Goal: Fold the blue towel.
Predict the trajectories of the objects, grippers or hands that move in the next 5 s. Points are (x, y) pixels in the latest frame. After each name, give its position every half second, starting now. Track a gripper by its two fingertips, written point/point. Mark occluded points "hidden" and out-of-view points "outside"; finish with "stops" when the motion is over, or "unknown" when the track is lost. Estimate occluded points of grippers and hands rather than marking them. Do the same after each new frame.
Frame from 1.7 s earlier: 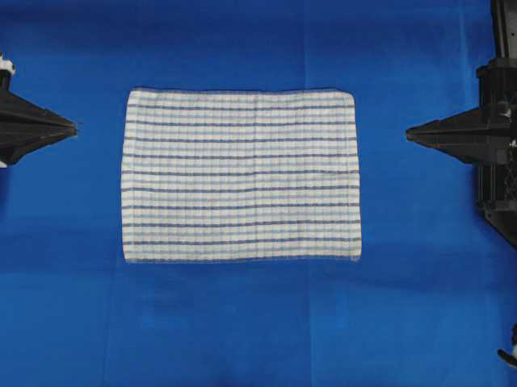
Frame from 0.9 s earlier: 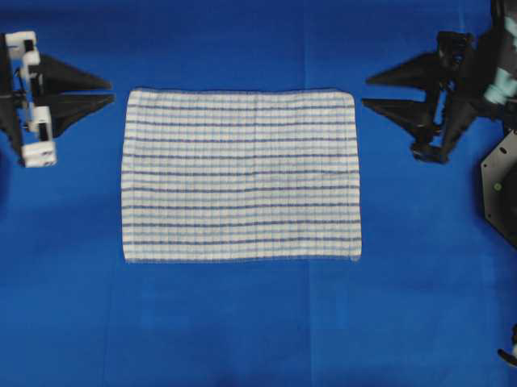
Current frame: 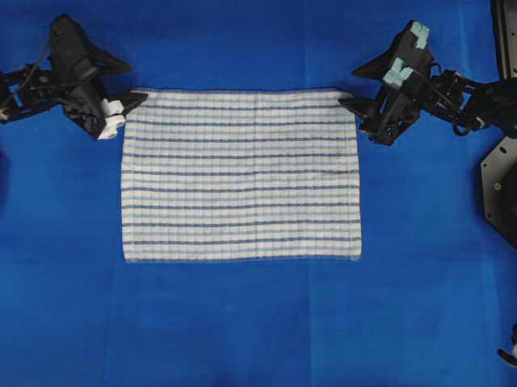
blue and white striped towel: (241, 176) (242, 174) (243, 172) (243, 173) (244, 184) (243, 205) (242, 213) stops
robot's left gripper: (130, 68)/(148, 99) (148, 89)/(150, 95) (149, 94)/(151, 98) (148, 92)/(150, 96) (150, 133)/(151, 138) (133, 194)/(133, 199) (134, 212)/(134, 218) (137, 197)/(133, 234) (139, 181)/(137, 220) (139, 151)/(142, 188) (142, 160)/(144, 180)
robot's right gripper: (339, 101)/(358, 73) (347, 92)/(349, 89) (345, 91)/(347, 89) (345, 90)/(346, 87) (357, 124)/(359, 121) (360, 179)/(361, 176) (357, 197)/(358, 194) (354, 211)/(359, 182) (351, 202)/(360, 159) (348, 183)/(362, 144) (342, 173)/(351, 152)

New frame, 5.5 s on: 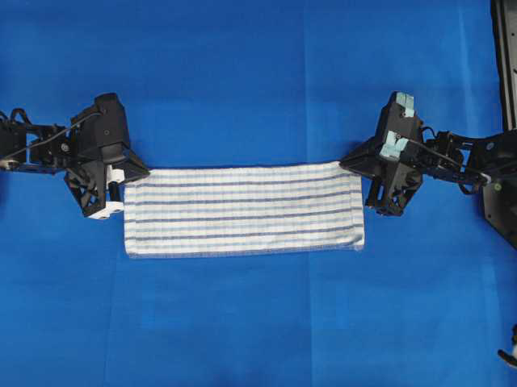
blue and white striped towel: (244, 210) (244, 202) (243, 194) (247, 165) (264, 137) (294, 130) (325, 129) (314, 133) (298, 139) (288, 144) (280, 144)
robot's left gripper: (143, 173)/(143, 177) (135, 170)/(135, 175) (127, 167)/(127, 172) (166, 189)/(166, 194) (242, 205)/(242, 211) (310, 221)/(311, 226) (335, 234)/(335, 239) (328, 240)/(328, 245) (299, 241)/(299, 246) (284, 242)/(285, 247) (275, 246)/(275, 270)
robot's right gripper: (346, 164)/(346, 162) (347, 159)/(348, 157) (354, 158)/(355, 155) (331, 101)/(332, 99) (309, 47)/(310, 45) (327, 20)/(328, 17) (333, 11)/(335, 9) (318, 12)/(320, 10) (283, 18)/(284, 15) (258, 19)/(259, 17) (245, 26)/(253, 10)

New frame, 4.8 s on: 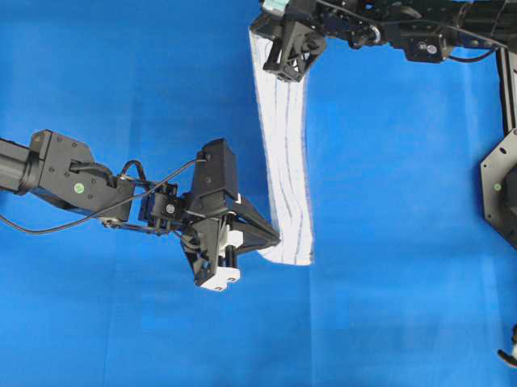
blue and white striped towel: (284, 145) (272, 143) (260, 141) (260, 141) (260, 141) (260, 141) (260, 141) (260, 141) (261, 143) (261, 140) (260, 160)
robot's left gripper: (278, 242)/(279, 247) (261, 238)/(262, 276) (225, 157)/(228, 194) (210, 79)/(218, 117) (198, 77)/(206, 114) (209, 40)/(222, 73) (224, 18)/(240, 45) (231, 26)/(244, 47) (240, 43)/(242, 48) (236, 36)/(239, 41) (232, 71)/(234, 76)
robot's right gripper: (253, 22)/(254, 20) (232, 42)/outside (260, 40)/outside (316, 84)/(335, 41) (339, 112)/(356, 68) (320, 72)/(343, 34) (293, 48)/(319, 16) (296, 46)/(313, 26) (300, 43)/(302, 40) (302, 37)/(305, 34) (301, 67)/(303, 64)

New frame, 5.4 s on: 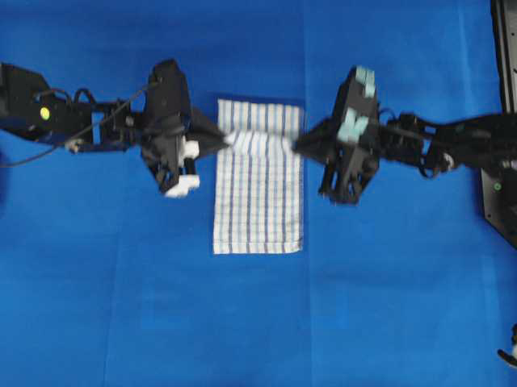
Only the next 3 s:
blue and white striped towel: (259, 177) (258, 196) stops
robot's left gripper: (229, 142)/(230, 148) (227, 218)/(227, 225) (228, 220)/(228, 227) (223, 204)/(223, 241) (200, 180)/(195, 222) (127, 147)/(121, 192) (84, 147)/(78, 190)
robot's right gripper: (293, 149)/(295, 146) (291, 202)/(292, 198) (289, 213)/(290, 209) (286, 242)/(294, 194) (318, 218)/(320, 163) (388, 198)/(386, 142) (406, 197)/(406, 146)

